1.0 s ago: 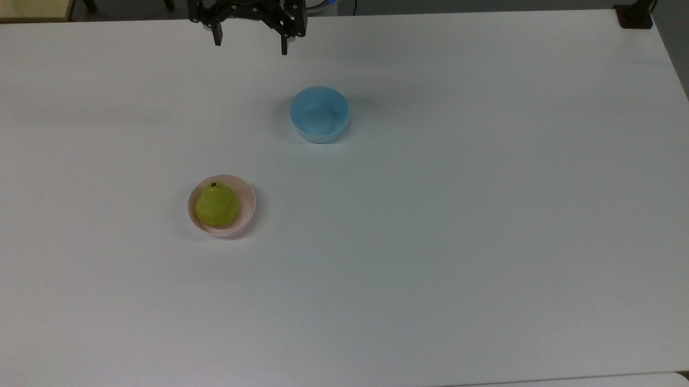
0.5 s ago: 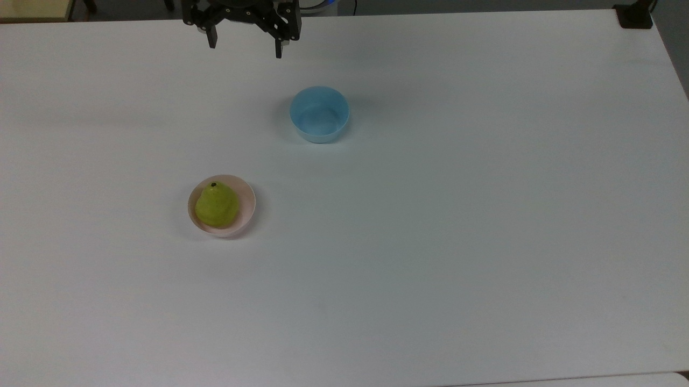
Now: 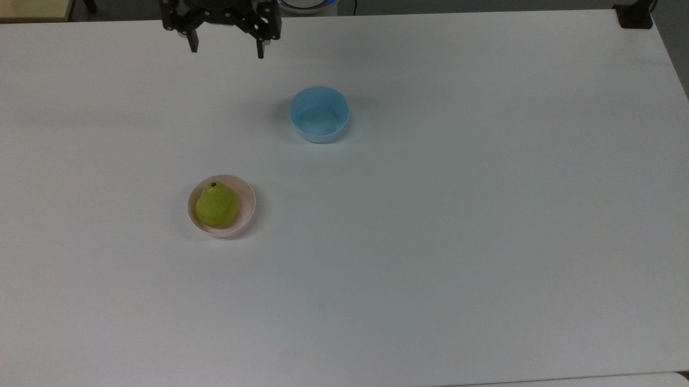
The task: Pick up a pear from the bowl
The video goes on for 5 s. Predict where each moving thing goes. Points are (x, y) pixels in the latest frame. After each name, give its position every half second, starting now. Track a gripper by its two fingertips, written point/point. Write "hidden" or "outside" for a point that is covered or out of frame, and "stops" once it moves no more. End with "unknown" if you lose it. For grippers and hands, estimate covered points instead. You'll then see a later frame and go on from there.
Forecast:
green pear: (217, 205) (217, 205) (217, 205) (217, 205) (217, 205) (217, 205) (217, 205) (218, 205) (214, 196) (192, 184) (144, 193)
gripper: (199, 49)/(258, 54) (163, 96)/(221, 99) (162, 139)/(217, 143) (172, 174)/(220, 178) (183, 190)/(229, 193) (197, 201)/(239, 203) (197, 203)/(237, 204) (200, 205)/(233, 206) (195, 194)/(230, 196) (172, 177)/(208, 181) (125, 189)/(160, 194)

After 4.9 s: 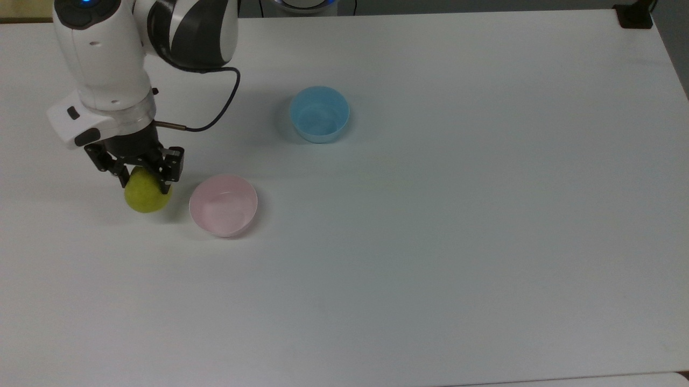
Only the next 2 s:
green pear: (148, 189) (131, 208) (133, 214) stops
gripper: (131, 186)/(165, 191) (114, 205)/(148, 210) (114, 209)/(152, 215) (107, 191)/(160, 198) (172, 138)/(228, 145)

